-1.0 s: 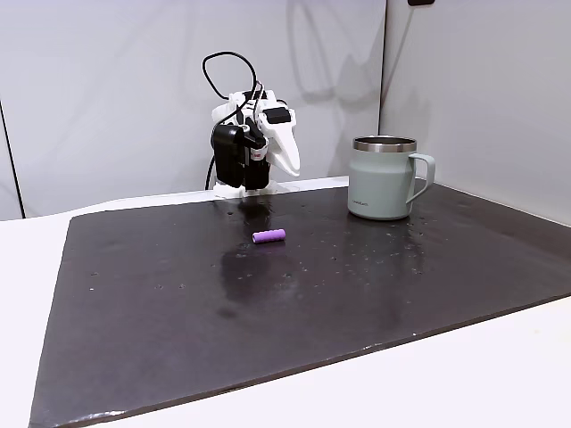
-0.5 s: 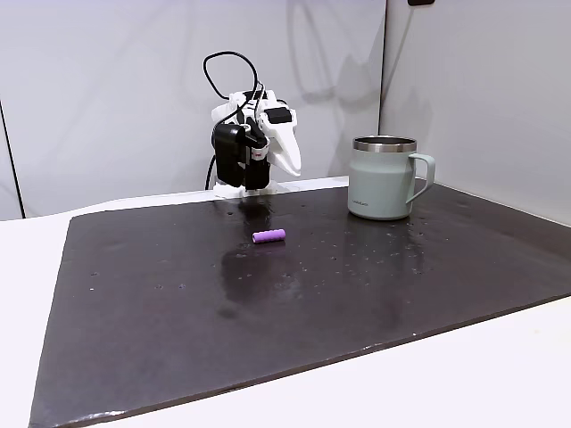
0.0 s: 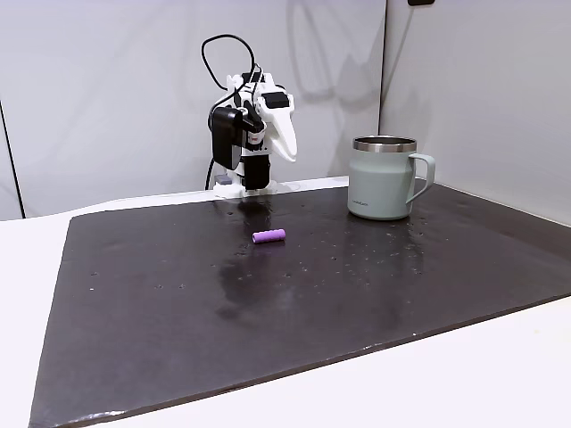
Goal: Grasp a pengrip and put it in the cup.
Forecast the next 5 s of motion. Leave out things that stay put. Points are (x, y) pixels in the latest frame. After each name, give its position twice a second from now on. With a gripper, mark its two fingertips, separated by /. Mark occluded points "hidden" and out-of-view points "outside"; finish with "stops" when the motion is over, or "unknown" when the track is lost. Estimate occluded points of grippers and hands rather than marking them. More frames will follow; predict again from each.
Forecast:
purple pen grip: (269, 236) (269, 236) (269, 236) (269, 236) (269, 236) (269, 236) (272, 237) (274, 231) (275, 182) (280, 90) (332, 83)
white robot gripper: (294, 156)/(293, 161) (281, 122)/(276, 142) (270, 129)/(266, 143) (264, 170)/(257, 168) (268, 214)/(255, 202) (270, 243)/(257, 226) (277, 252)/(264, 236) (277, 237)/(272, 231) (276, 187)/(273, 182) (283, 91)/(278, 90) (336, 83)/(328, 81)

